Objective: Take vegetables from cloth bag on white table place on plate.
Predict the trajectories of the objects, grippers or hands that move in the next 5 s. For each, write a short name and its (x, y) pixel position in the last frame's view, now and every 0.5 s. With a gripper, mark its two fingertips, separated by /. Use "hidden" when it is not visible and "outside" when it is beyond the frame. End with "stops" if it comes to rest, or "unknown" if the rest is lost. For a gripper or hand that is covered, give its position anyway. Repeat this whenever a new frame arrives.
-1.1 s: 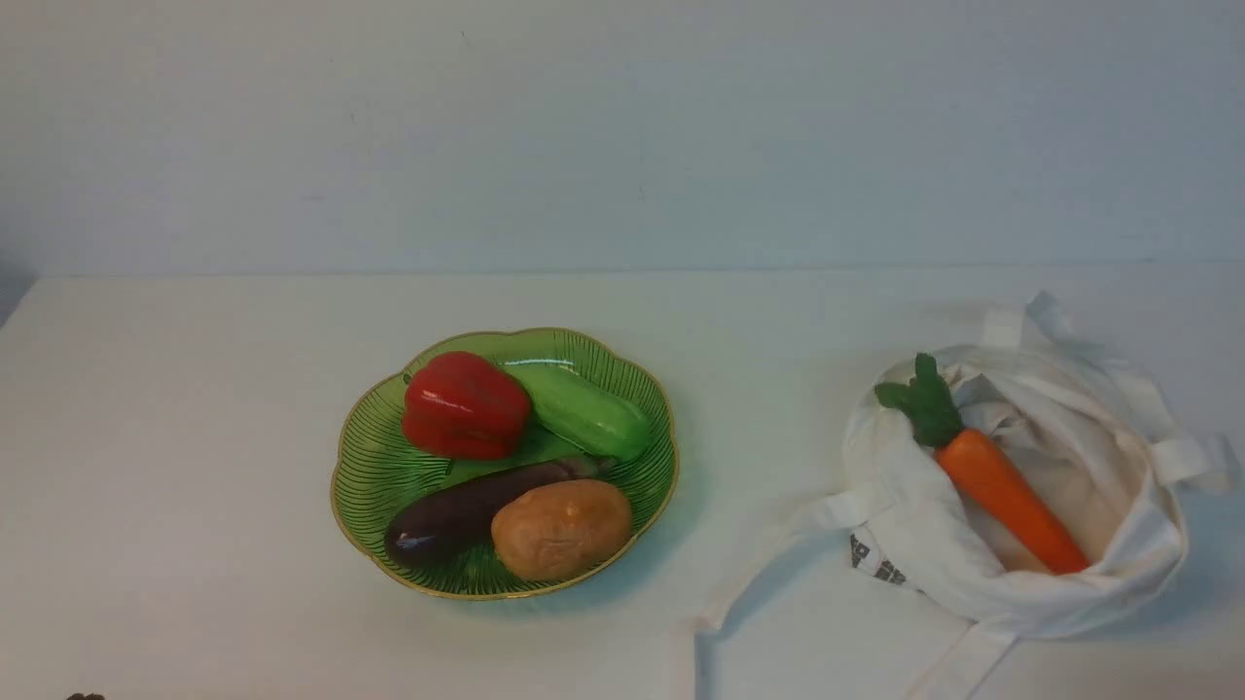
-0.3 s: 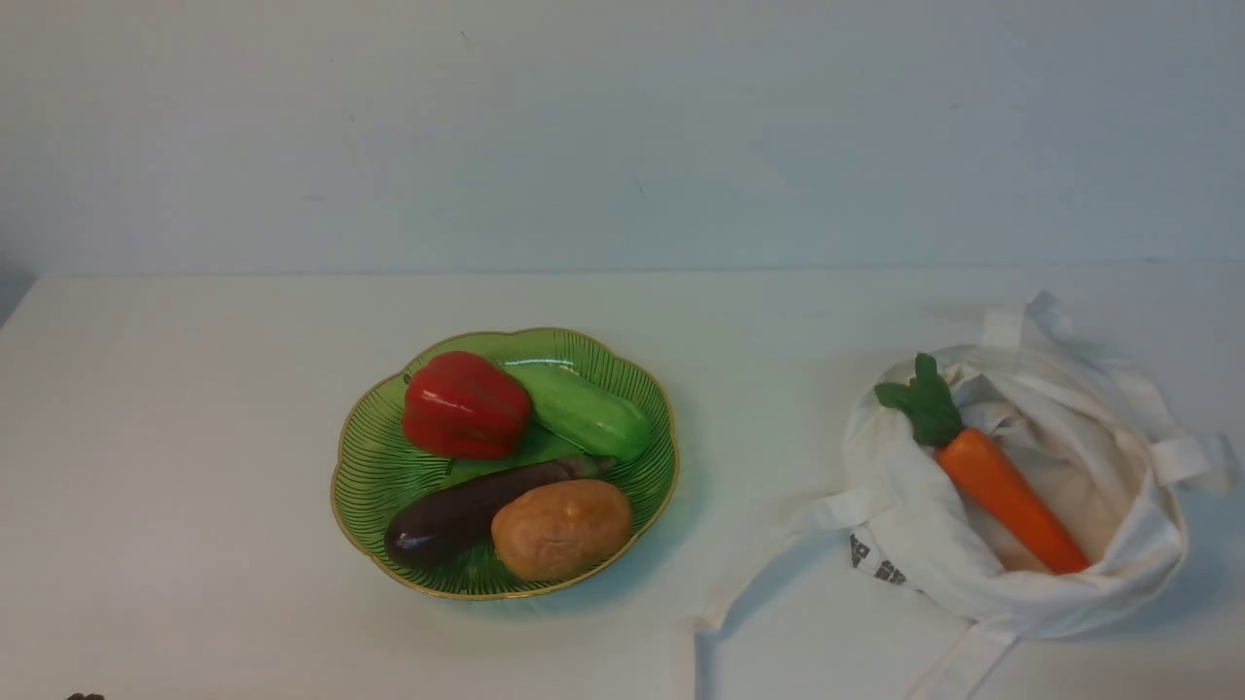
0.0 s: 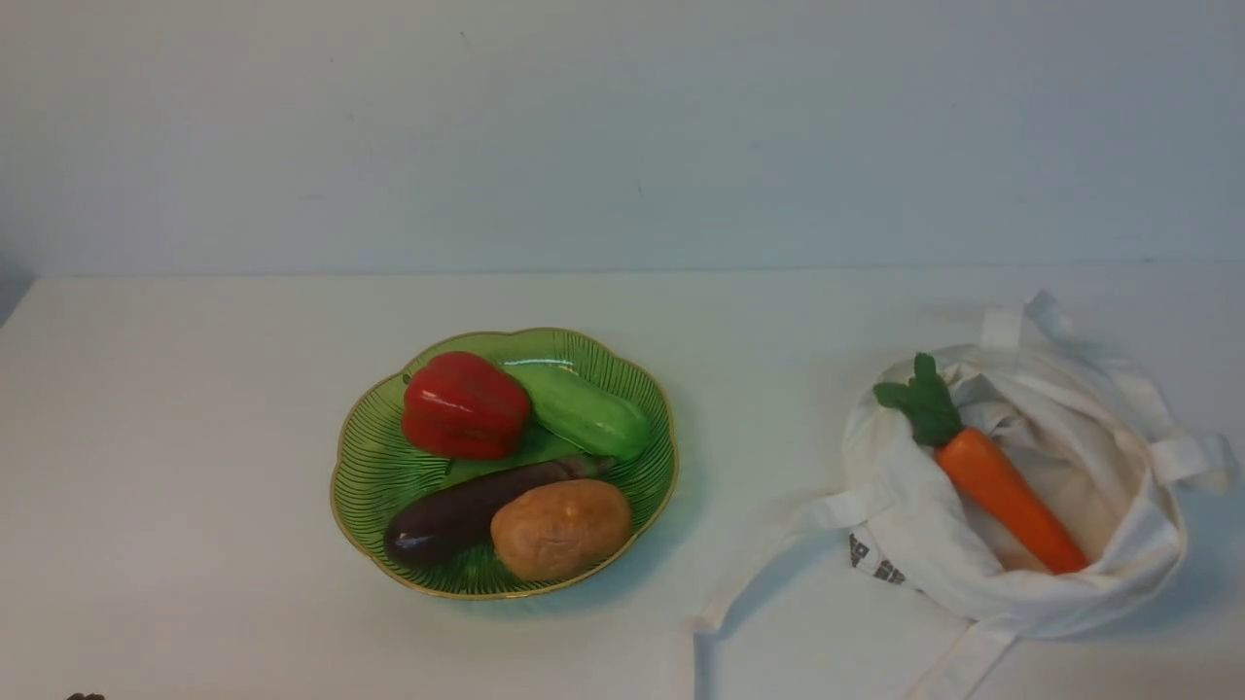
orange carrot with green leaves: (986, 471) (986, 471) (986, 471) (986, 471) (986, 471) (983, 469) (971, 387) (799, 283) (541, 344) (502, 435) (494, 453)
robot's right gripper: outside outside outside (1116, 468)/(1117, 468) (1034, 482)/(1065, 474) (959, 493)/(1017, 462) (976, 435)/(1014, 412) (771, 222)/(812, 202) (521, 416)/(548, 377) (477, 451)/(523, 387) (568, 157)/(619, 114)

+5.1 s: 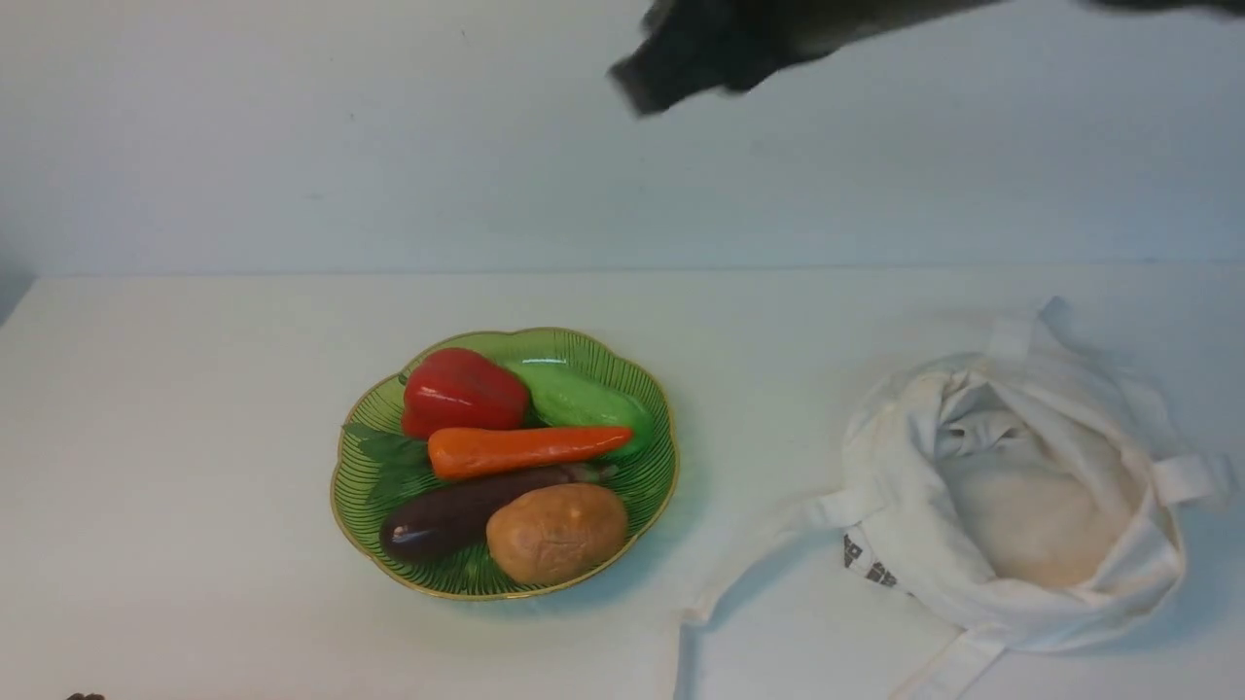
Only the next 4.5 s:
robot's right gripper: (660, 39)/(691, 16) outside outside outside outside outside outside stops

